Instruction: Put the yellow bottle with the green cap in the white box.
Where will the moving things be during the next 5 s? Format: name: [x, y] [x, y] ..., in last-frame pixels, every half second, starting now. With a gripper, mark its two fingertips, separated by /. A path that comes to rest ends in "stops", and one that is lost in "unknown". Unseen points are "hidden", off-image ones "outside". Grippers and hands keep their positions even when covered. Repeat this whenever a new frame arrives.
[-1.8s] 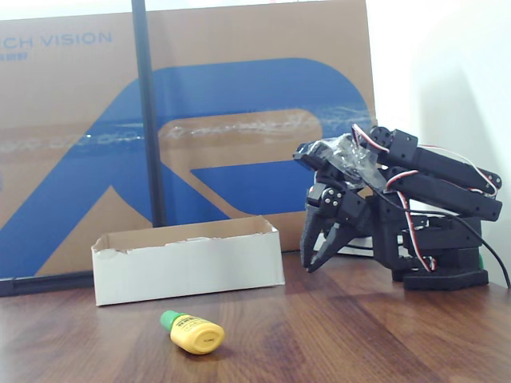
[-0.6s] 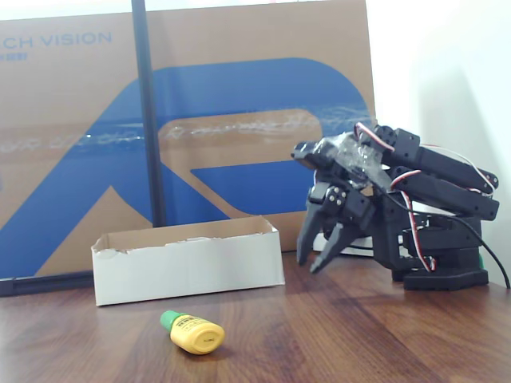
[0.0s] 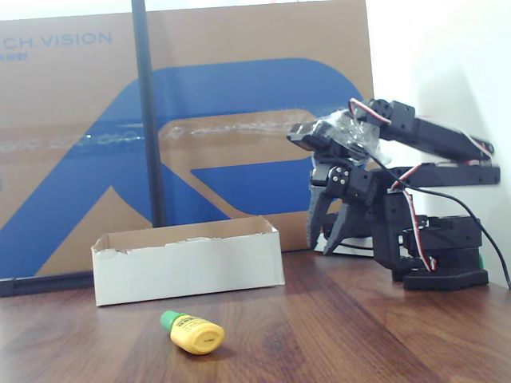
black robot gripper: [312, 249]/[325, 255] [289, 247]/[309, 251] [266, 244]/[292, 247] [239, 255]/[272, 257] [210, 274]/[249, 278] [181, 294]/[226, 298] [166, 309]/[213, 313] [161, 322]/[208, 325] [166, 321]/[213, 323] [171, 311]/[218, 313] [177, 302]/[221, 304]

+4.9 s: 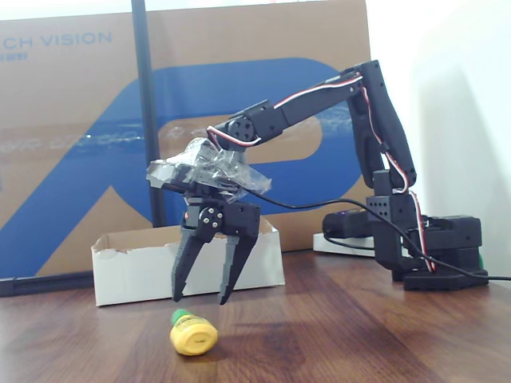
yellow bottle with green cap: [193, 334] [210, 327] [227, 320] [244, 313] [221, 247] [199, 181] [203, 204] [207, 227] [210, 246] hidden hidden
black robot gripper: [176, 302]/[221, 304] [184, 306]/[223, 305] [192, 310]/[224, 306] [200, 314]/[226, 307] [192, 243]/[219, 246] [183, 172]/[212, 184] [192, 187]/[215, 198] [201, 201]/[219, 212] [212, 213]/[225, 222] [233, 214]/[242, 221] [253, 215]/[258, 219]

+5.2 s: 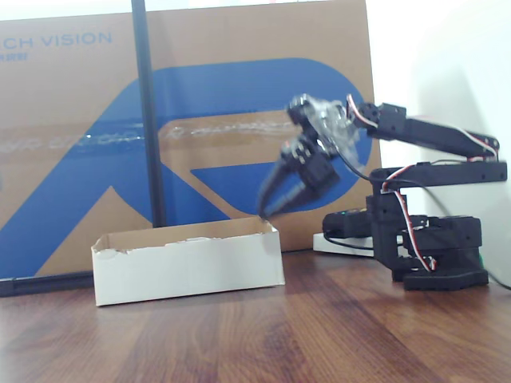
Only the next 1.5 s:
black robot gripper: [261, 215]/[265, 219] [278, 235]/[282, 239] [295, 255]/[299, 260] [305, 267]/[309, 272]

